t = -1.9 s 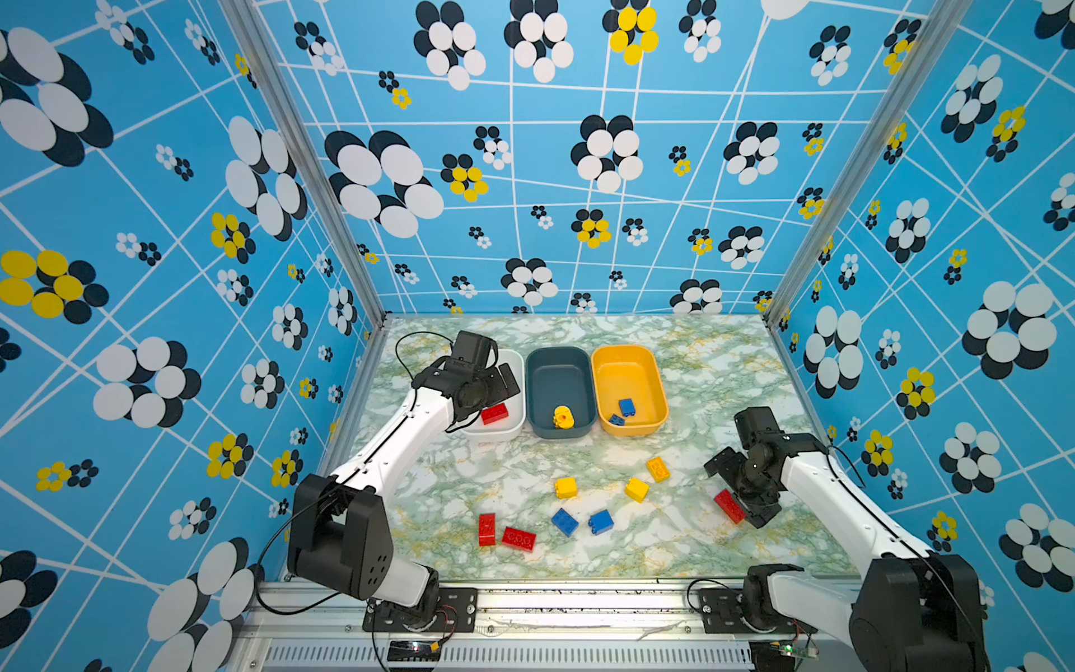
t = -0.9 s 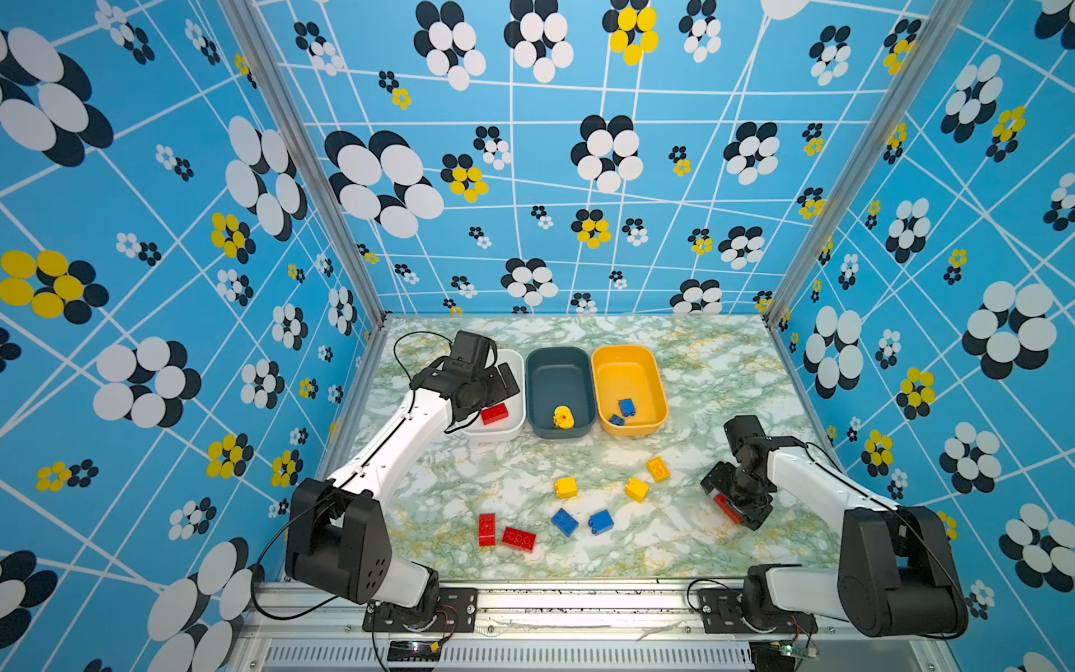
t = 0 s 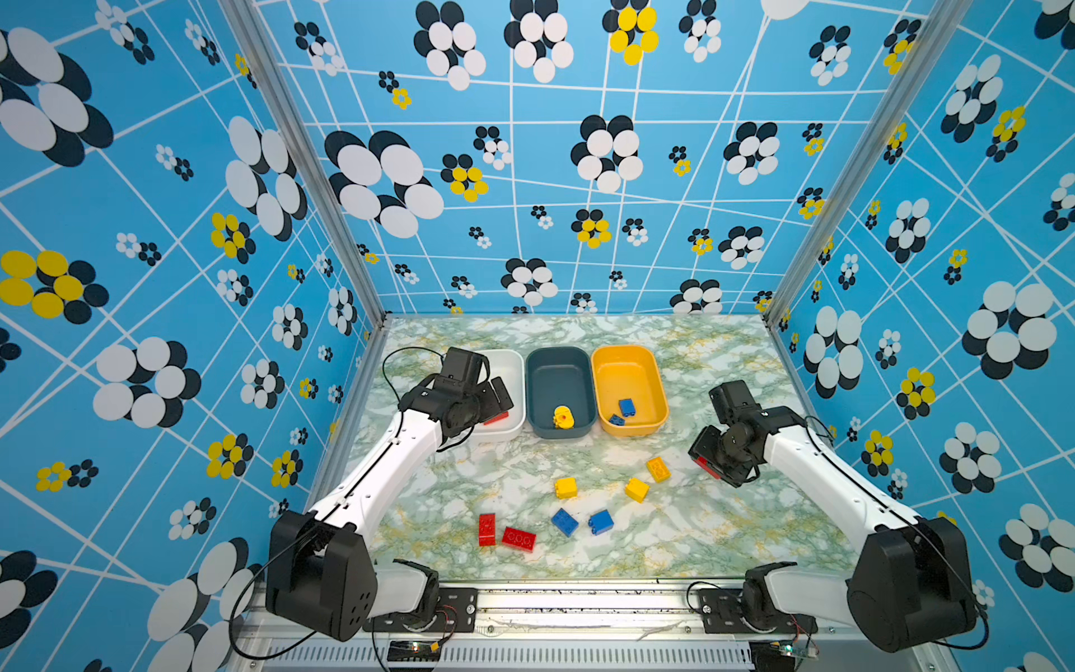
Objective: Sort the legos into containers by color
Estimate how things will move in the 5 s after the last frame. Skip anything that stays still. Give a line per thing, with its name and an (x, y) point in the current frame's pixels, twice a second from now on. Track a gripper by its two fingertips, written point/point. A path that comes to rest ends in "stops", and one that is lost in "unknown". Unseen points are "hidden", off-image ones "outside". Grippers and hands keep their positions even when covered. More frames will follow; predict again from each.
red lego brick: (709, 464) (628, 429) hidden hidden (494, 423) (490, 427) (490, 427) (490, 427) (490, 427) (490, 427) hidden
red lego brick: (487, 529) (487, 529) (487, 529) (487, 529) (487, 529) (487, 529) (487, 529) (487, 529) (487, 529) (488, 517) (491, 459)
robot's left gripper: (468, 415)/(506, 396) (449, 448)/(485, 424) (447, 475)/(481, 449) (449, 477)/(483, 451) (448, 482)/(482, 456) (453, 491)/(490, 468) (460, 512)/(496, 498) (471, 527)/(498, 518) (477, 533)/(497, 527) (480, 528)/(494, 524) (482, 457)/(495, 453)
robot's right gripper: (694, 456)/(719, 474) (617, 423)/(644, 432) (528, 406)/(554, 409) (489, 403)/(514, 404) (483, 410)/(512, 411) (481, 405)/(513, 405) (523, 405)/(557, 407) (572, 440)/(606, 446) (585, 441)/(619, 448) (587, 441)/(621, 449) (592, 445)/(626, 453)

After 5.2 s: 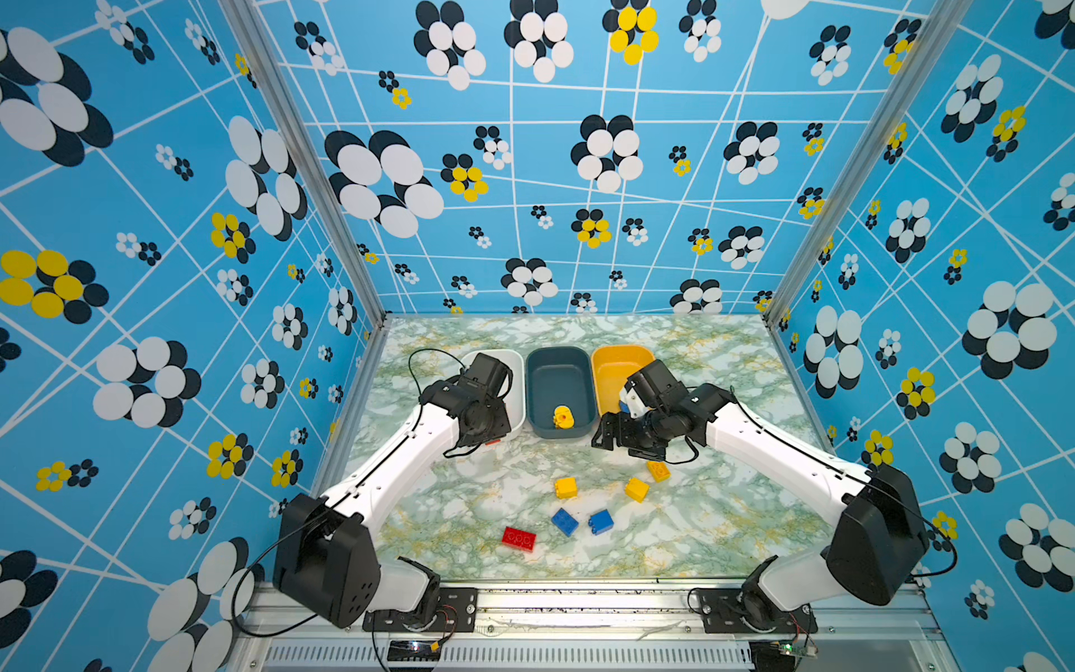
red lego brick: (492, 433) hidden (501, 396) stops
dark yellow lego brick: (657, 469) (657, 469) (657, 469) (657, 469) (657, 469) (657, 469) (657, 469) (657, 469) hidden hidden (578, 412)
robot's left gripper: (484, 431)/(498, 427) (494, 389)/(506, 386) (489, 385)/(512, 379) (483, 384)/(513, 376) (474, 398)/(509, 387) (468, 409)/(505, 396) (467, 414)/(504, 400) (466, 414)/(504, 400) (465, 428)/(503, 413) (463, 439)/(502, 422) (461, 445)/(500, 428)
robot's right gripper: (593, 444)/(628, 453) (600, 448)/(635, 458) (616, 455)/(654, 464) (636, 458)/(677, 463) (644, 464)/(681, 460) (642, 468)/(673, 462) (648, 474)/(668, 470) (650, 473)/(662, 471) (639, 450)/(652, 448) (593, 409)/(605, 407) (570, 406)/(581, 403)

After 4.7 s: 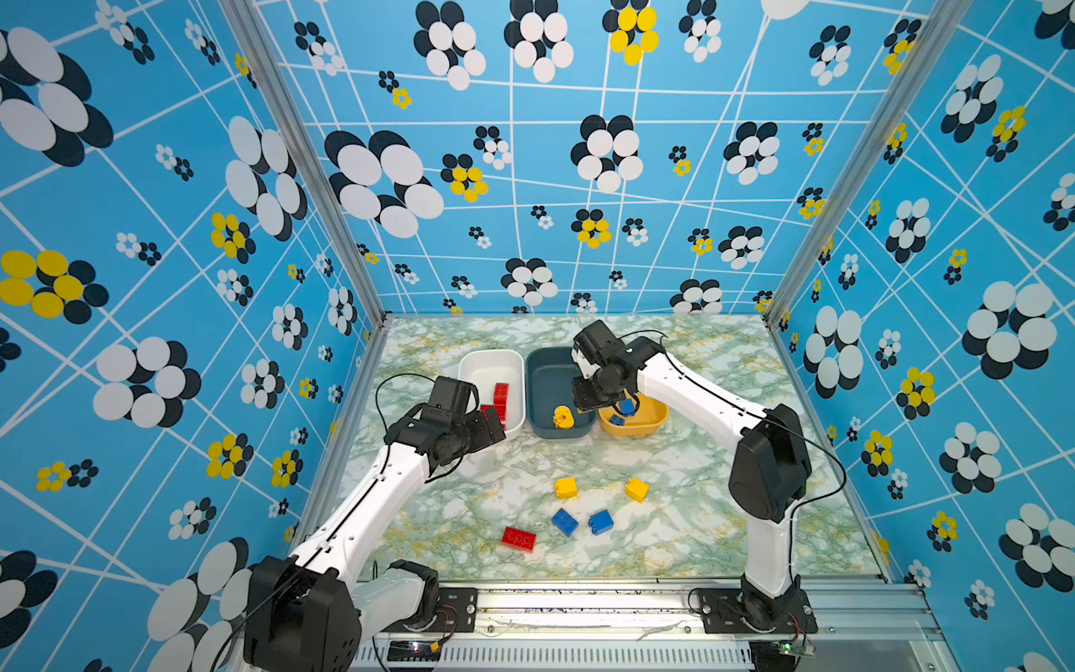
yellow lego brick: (637, 489) (637, 489) (637, 489) (637, 489) (637, 489) (637, 489) (636, 488) (634, 486) (616, 458) (582, 413) (558, 391)
robot's right gripper: (576, 404)/(588, 401) (567, 409)/(582, 406) (565, 411)/(585, 405) (585, 425)/(609, 421) (614, 465)/(648, 471) (621, 474)/(655, 489) (620, 479)/(650, 494) (625, 482)/(643, 492) (604, 448)/(621, 455) (571, 406)/(588, 409) (545, 386)/(561, 388)

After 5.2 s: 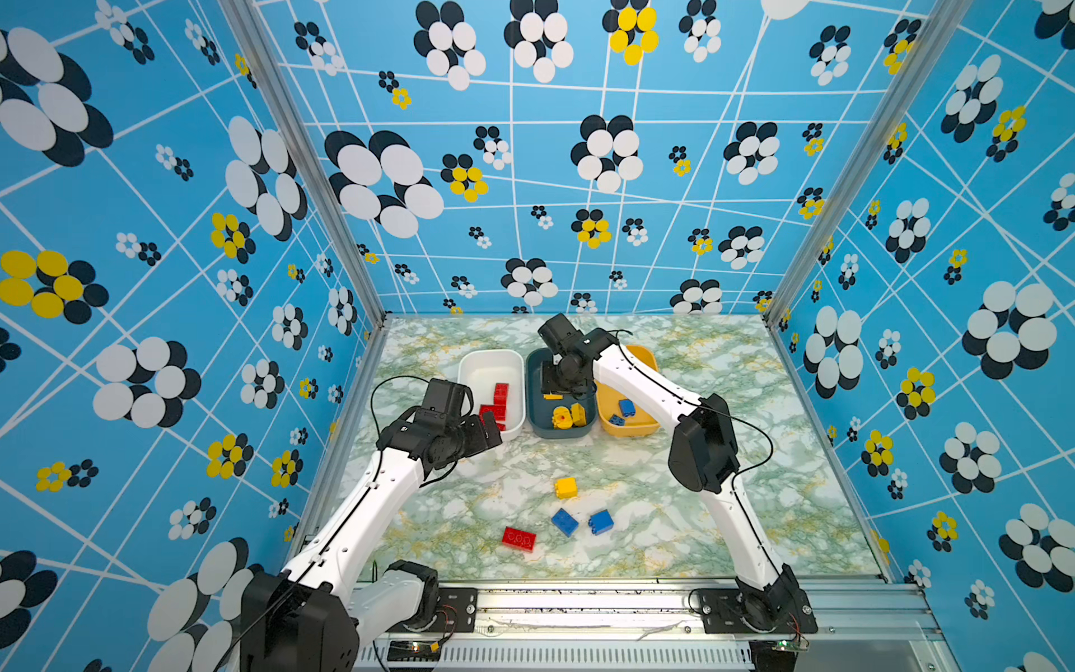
red lego brick: (519, 539) (519, 539) (519, 539) (519, 539) (519, 539) hidden hidden hidden hidden hidden (482, 403)
robot's left gripper: (459, 447)/(499, 431) (469, 459)/(508, 445) (484, 487)/(527, 480) (495, 514)/(539, 518) (499, 532)/(543, 540) (506, 541)/(538, 547) (502, 533)/(532, 537) (501, 469)/(531, 466) (495, 407)/(523, 402) (482, 398)/(507, 393) (473, 397)/(508, 391)
robot's right gripper: (542, 388)/(561, 390) (543, 395)/(569, 396) (555, 405)/(591, 405) (580, 442)/(618, 442) (592, 450)/(632, 451) (602, 457)/(642, 458) (605, 460)/(646, 462) (605, 458)/(647, 461) (605, 458)/(646, 461) (599, 454)/(640, 457) (595, 461)/(636, 463)

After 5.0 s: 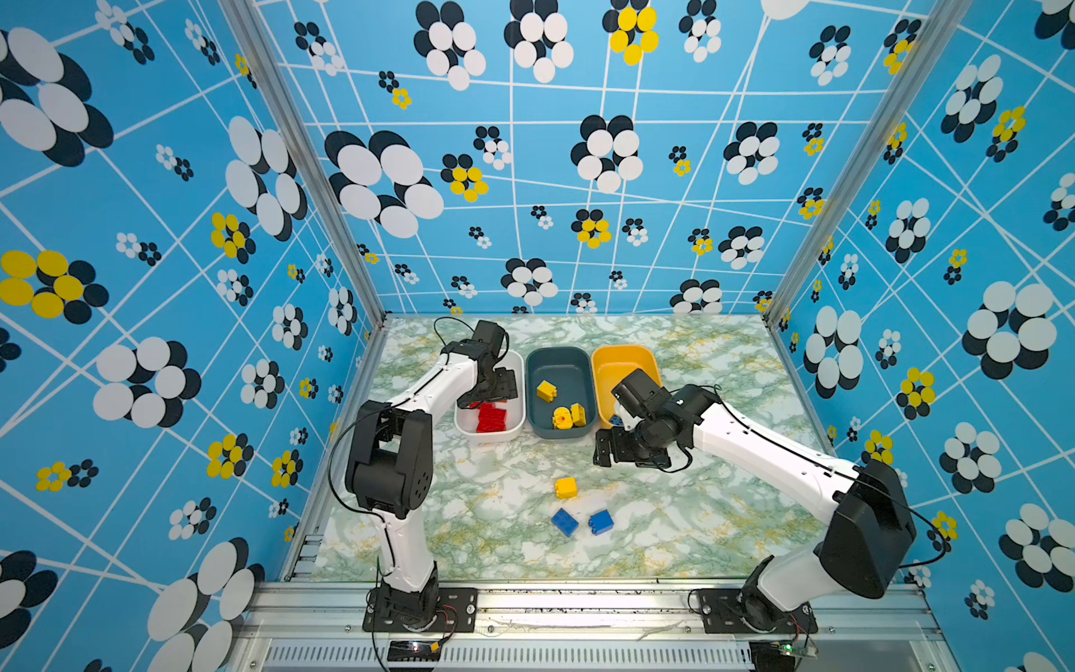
blue lego brick: (600, 522) (600, 522) hidden hidden hidden hidden hidden hidden hidden (633, 383) hidden
robot's left gripper: (473, 397)/(508, 391) (472, 389)/(511, 380) (471, 406)/(511, 395) (468, 416)/(508, 405) (467, 419)/(507, 407) (467, 436)/(506, 423) (472, 441)/(510, 428) (471, 445)/(509, 431) stops
robot's right gripper: (595, 461)/(636, 463) (582, 493)/(619, 483) (587, 526)/(619, 512) (589, 530)/(611, 519) (594, 527)/(611, 519) (599, 476)/(617, 471) (624, 425)/(643, 424) (632, 388)/(649, 388) (624, 380)/(647, 379) (623, 382)/(648, 381) (617, 402)/(650, 400)

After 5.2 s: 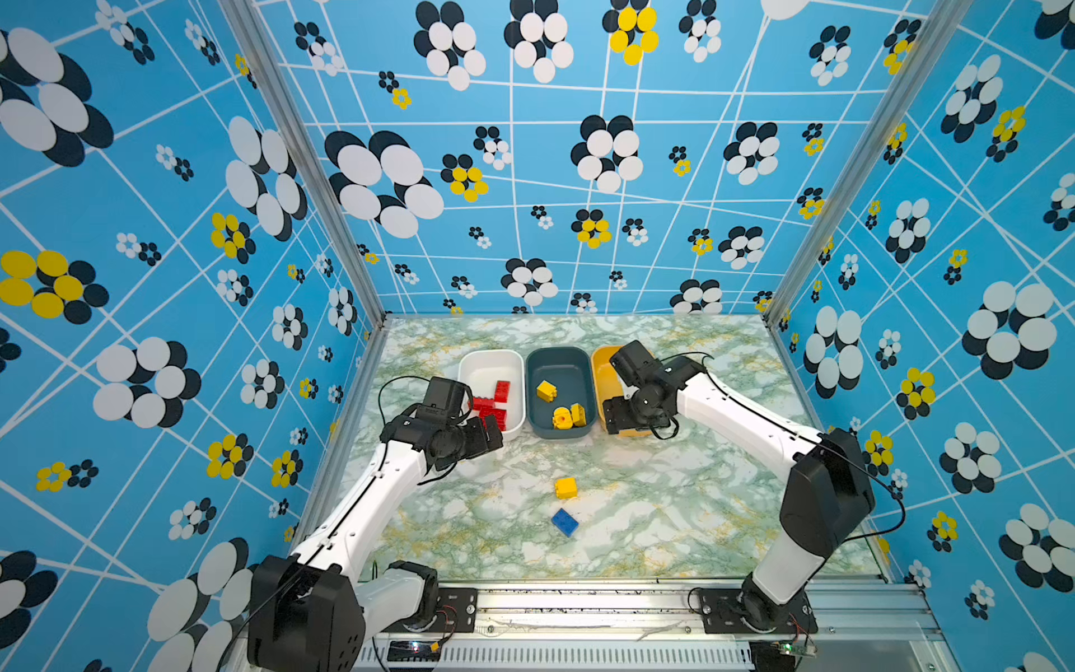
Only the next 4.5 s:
robot's right gripper: (608, 426)/(642, 422) (569, 468)/(604, 460) (552, 489)/(586, 478) (557, 491)/(578, 483) (560, 489)/(577, 483) (563, 434)/(581, 430) (561, 386)/(578, 383) (555, 380)/(574, 377) (556, 386)/(580, 380) (562, 401)/(595, 392)

